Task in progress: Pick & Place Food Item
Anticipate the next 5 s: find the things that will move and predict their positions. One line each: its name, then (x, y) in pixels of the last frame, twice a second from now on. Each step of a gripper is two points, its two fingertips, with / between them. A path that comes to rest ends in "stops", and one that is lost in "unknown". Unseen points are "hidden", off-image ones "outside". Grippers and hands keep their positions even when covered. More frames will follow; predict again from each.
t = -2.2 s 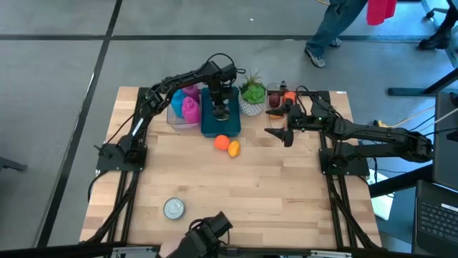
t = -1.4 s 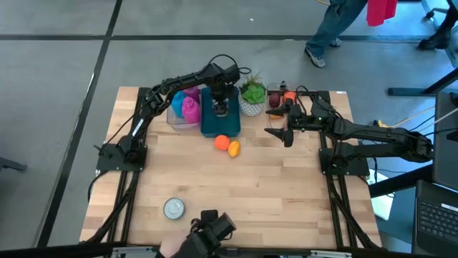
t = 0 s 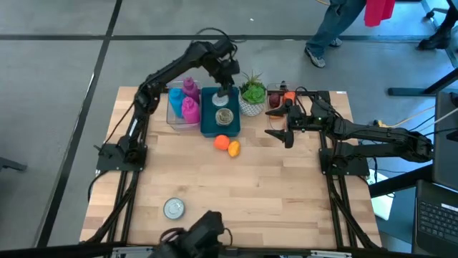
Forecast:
yellow lemon: (234, 148) (234, 148) (234, 148) (234, 148) (234, 148) (234, 148) hidden hidden hidden (246, 128) (262, 114)
robot's left gripper: (232, 85)/(232, 95) (227, 83)/(226, 93) (210, 107)/(210, 117) (207, 130)/(208, 139) (208, 136)/(209, 146) (201, 131)/(201, 142) (196, 130)/(196, 140) (196, 129)/(196, 140) (196, 129)/(197, 140) (198, 129)/(199, 139) (199, 129)/(201, 139)
robot's right gripper: (264, 130)/(265, 113) (263, 125)/(266, 110) (255, 141)/(255, 125) (248, 152)/(248, 134) (244, 152)/(238, 136) (239, 157)/(230, 143) (238, 156)/(229, 143) (239, 151)/(234, 141) (240, 153)/(236, 144) (239, 144)/(238, 133) (261, 117)/(265, 105)

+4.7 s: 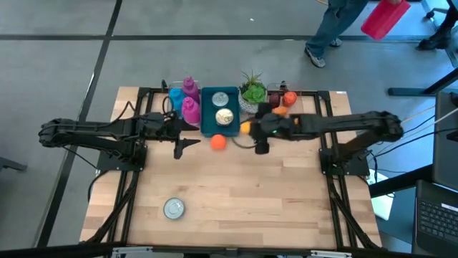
yellow lemon: (246, 128) (273, 105) (275, 111) (276, 115) (277, 118) (276, 120) (275, 122) (276, 126) stops
robot's right gripper: (245, 132)/(246, 121) (271, 110)/(276, 100) (278, 113)/(283, 104) (279, 118)/(282, 109) (274, 125)/(277, 117) (273, 128)/(276, 120) (273, 128)/(277, 119) (272, 127)/(277, 115) (271, 116)/(276, 104) (266, 93)/(274, 80) (265, 121)/(266, 105)

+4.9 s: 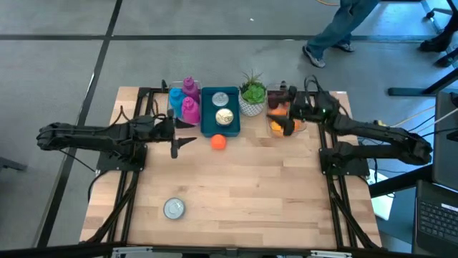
robot's left gripper: (195, 125)/(197, 136) (193, 128)/(194, 138) (195, 140)/(194, 149) (194, 144)/(193, 154) (196, 145)/(198, 155) (196, 145)/(198, 154) (196, 144)/(198, 154) (196, 144)/(198, 153) (196, 143)/(198, 152) (200, 146)/(201, 155) (205, 144)/(207, 153)
robot's right gripper: (266, 112)/(268, 97) (256, 139)/(255, 123) (250, 139)/(250, 122) (242, 147)/(241, 131) (230, 154)/(228, 138) (230, 148)/(222, 137) (227, 143)/(217, 135) (223, 142)/(212, 136) (221, 148)/(210, 142) (221, 145)/(210, 139) (222, 144)/(211, 138)

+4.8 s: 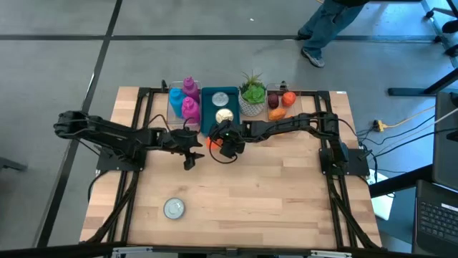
round orange fruit: (213, 143) (215, 143) (216, 143) (217, 144) (220, 144) (232, 129) (255, 106) (278, 101) (286, 107) (287, 111) (287, 114)
robot's left gripper: (203, 146)/(205, 155) (208, 143)/(210, 151) (211, 144)/(212, 152) (211, 145)/(212, 153) (212, 150)/(211, 158) (206, 143)/(205, 152) (202, 141)/(201, 151) stops
robot's right gripper: (222, 144)/(211, 138) (222, 145)/(211, 138) (222, 146)/(212, 139) (222, 146)/(215, 141) (228, 152)/(221, 146) (234, 139)/(229, 130) (260, 111)/(260, 99) (280, 107)/(284, 97) (286, 113)/(290, 104) (289, 114)/(293, 106) (286, 117)/(291, 106)

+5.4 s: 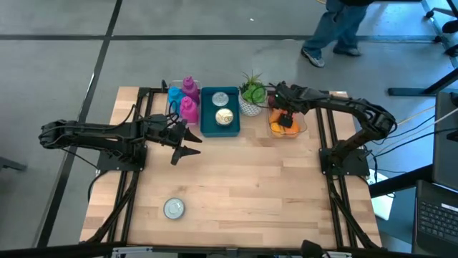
robot's left gripper: (202, 142)/(201, 151) (200, 141)/(198, 151) (184, 136)/(182, 147) (178, 140)/(177, 151) (180, 152)/(180, 162) (183, 176)/(181, 187) (180, 200)/(175, 211) (173, 212)/(167, 224) (176, 214)/(169, 226) (164, 225)/(156, 236) (167, 213)/(162, 223)
robot's right gripper: (285, 114)/(290, 101) (264, 106)/(270, 92) (239, 131)/(235, 115) (219, 156)/(211, 142) (216, 162)/(209, 147) (215, 161)/(208, 146) (215, 170)/(207, 155) (214, 177)/(207, 160) (212, 183)/(207, 164) (212, 185)/(208, 166) (211, 187)/(208, 169)

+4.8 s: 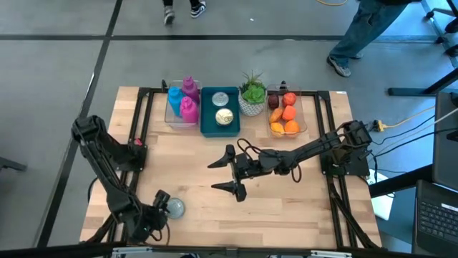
silver tin can: (174, 209) (174, 209) (177, 206) (179, 203) (181, 200) (184, 198) (185, 196) (185, 192) (186, 188) (188, 186) (190, 184)
robot's left gripper: (167, 217)/(160, 228) (168, 213)/(163, 223) (172, 211)/(168, 221) (175, 206)/(172, 215) (177, 202)/(174, 211) (179, 201)/(178, 208) (181, 202)/(181, 204) (183, 203)/(183, 203) (183, 201)/(183, 201) (185, 199)/(185, 199) (188, 195)/(188, 195)
robot's right gripper: (211, 185)/(208, 167) (212, 190)/(209, 172) (213, 192)/(209, 174) (214, 197)/(210, 178) stops

